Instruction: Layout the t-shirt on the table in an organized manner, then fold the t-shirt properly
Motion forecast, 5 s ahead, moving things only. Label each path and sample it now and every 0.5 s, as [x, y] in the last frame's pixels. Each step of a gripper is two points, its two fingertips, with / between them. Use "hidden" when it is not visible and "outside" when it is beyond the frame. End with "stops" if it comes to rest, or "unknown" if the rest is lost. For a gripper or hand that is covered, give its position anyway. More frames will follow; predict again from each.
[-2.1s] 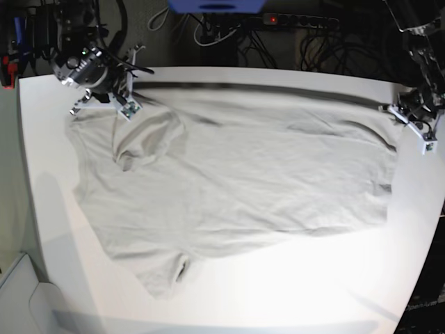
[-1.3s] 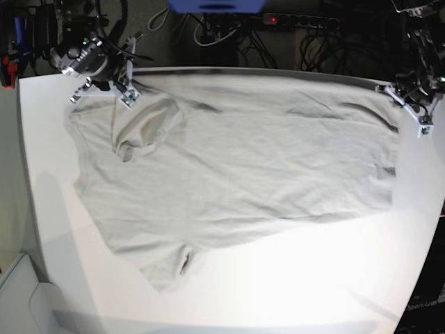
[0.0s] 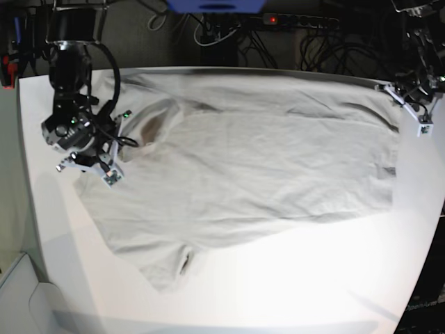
robot's left gripper: [396, 99]/[395, 99] [396, 100]/[395, 100] [396, 100]/[395, 100] [396, 100]/[395, 100] [396, 100]/[395, 100] [396, 101]/[395, 101] [423, 92]/[397, 96] [436, 161]/[412, 170] [390, 199]/[368, 207] [390, 207]/[370, 216] [391, 207]/[371, 217]
robot's right gripper: [118, 149]/[105, 158] [142, 149]/[130, 159] [138, 153]/[137, 155] [141, 187]/[140, 188] [148, 186]/[147, 187] [147, 165]/[135, 176] [144, 168]/[131, 180] [131, 207]/[117, 217] [123, 231]/[110, 240] [133, 228]/[121, 236] [119, 248]/[106, 251]

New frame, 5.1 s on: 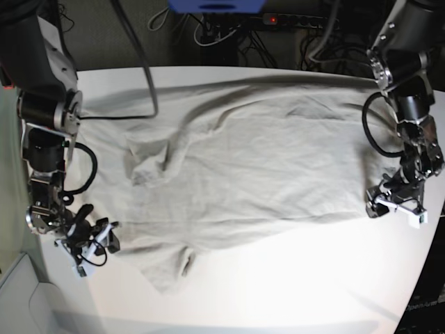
light grey t-shirt: [225, 166] [225, 166] [225, 166] [225, 166] [222, 165] [222, 164] [222, 160] [222, 157] stops
robot's left gripper: [391, 206]/[370, 215] [388, 195]/[367, 205] [388, 193]/[368, 203] [388, 194]/[368, 203] [387, 192]/[367, 202] [387, 192]/[366, 201] [382, 193]/[361, 203] [383, 211]/[361, 220] [376, 208]/[356, 219] [367, 205]/[366, 206] [366, 212]/[365, 213]
robot's right gripper: [118, 249]/[105, 252] [93, 235]/[79, 235] [110, 222]/[96, 224] [105, 226]/[104, 226] [96, 219]/[94, 220] [92, 211]/[91, 211] [81, 180]/[80, 180] [84, 177]/[82, 177] stops

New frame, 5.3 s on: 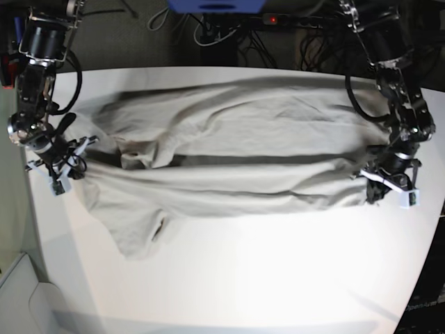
light grey t-shirt: [222, 154] [222, 142] [220, 136] [218, 131] [217, 129] [216, 127] [216, 122] stops
robot's left gripper: [371, 200]/[370, 200] [400, 192]/[399, 192] [387, 164]/[386, 165] [387, 140]/[386, 140] [385, 129]/[383, 129] [388, 128]/[378, 131] [391, 134]/[381, 136] [401, 135]/[391, 137] [401, 132]/[387, 135] [392, 136]/[376, 133] [387, 145]/[372, 144]
robot's right gripper: [83, 177]/[82, 177] [72, 178]/[71, 178] [79, 175]/[77, 175] [78, 168]/[77, 168] [78, 168]/[77, 168] [75, 169]/[73, 169] [67, 149]/[66, 150] [69, 132]/[68, 133] [78, 128]/[75, 129] [81, 133]/[71, 140] [81, 140]/[71, 146]

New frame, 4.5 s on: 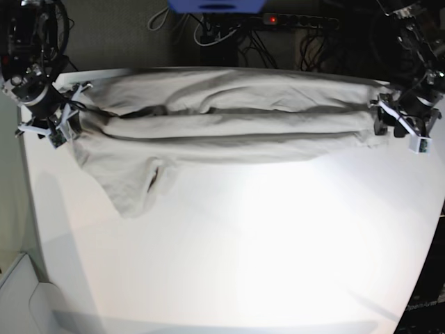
robot's left gripper: [392, 136]/[376, 133] [387, 145]/[372, 144] [383, 136]/[373, 136] [378, 133]/[376, 133] [365, 130]/[362, 130] [331, 103]/[329, 102] [332, 100]/[330, 98] [326, 101]/[324, 99] [338, 105]/[323, 86] [364, 141]/[343, 130] [352, 129]/[332, 119]
robot's right gripper: [81, 133]/[71, 140] [81, 140]/[71, 146] [81, 145]/[71, 152] [85, 150]/[75, 156] [88, 148]/[77, 154] [89, 152]/[78, 158] [94, 151]/[83, 158] [95, 156]/[85, 163] [95, 156]/[85, 163] [100, 155]/[89, 162] [103, 155]/[92, 162]

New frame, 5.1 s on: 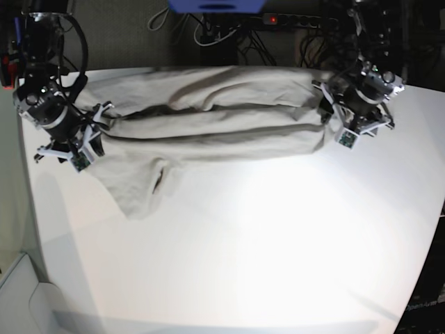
light grey t-shirt: [214, 119] [214, 119] [213, 119] [213, 119] [213, 119] [213, 119] [213, 119] [214, 119] [215, 119] [225, 121] [228, 127]
robot's left gripper: [344, 131]/[324, 120] [332, 124]/[325, 120] [308, 115]/[308, 114] [304, 104]/[301, 100] [343, 117]/[321, 102] [377, 115]/[354, 105] [359, 105]/[337, 94] [355, 98]/[335, 88] [364, 109]/[363, 108] [391, 155]/[390, 155] [378, 204]/[377, 203]
robot's right gripper: [103, 155]/[93, 162] [103, 155]/[92, 162] [103, 154]/[93, 161] [106, 154]/[95, 161] [106, 154]/[95, 161] [112, 153]/[101, 160] stops

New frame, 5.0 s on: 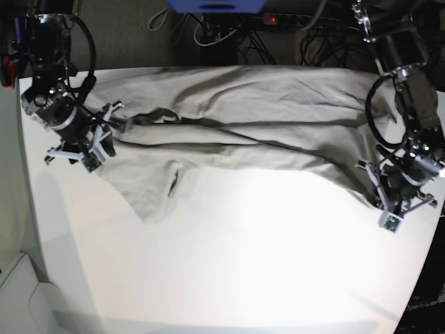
light grey t-shirt: [228, 127] [235, 131] [233, 129] [233, 129] [232, 129] [227, 134] [217, 153] [216, 159] [217, 153] [219, 144] [219, 135]
robot's left gripper: [378, 204]/[377, 203] [382, 233]/[380, 232] [383, 210]/[381, 209] [394, 202]/[393, 202] [390, 194]/[389, 193] [389, 198]/[387, 197] [382, 230]/[381, 230] [382, 230]/[381, 229] [381, 217]/[379, 216] [385, 200]/[384, 199] [398, 164]/[397, 163]
robot's right gripper: [114, 155]/[104, 162] [114, 155]/[104, 162] [106, 185]/[96, 191] [138, 202]/[119, 214] [134, 197]/[116, 206] [131, 211]/[130, 211] [101, 259]/[100, 259] [97, 269]/[96, 269] [86, 243]/[85, 243] [74, 224]/[73, 225] [70, 181]/[69, 181]

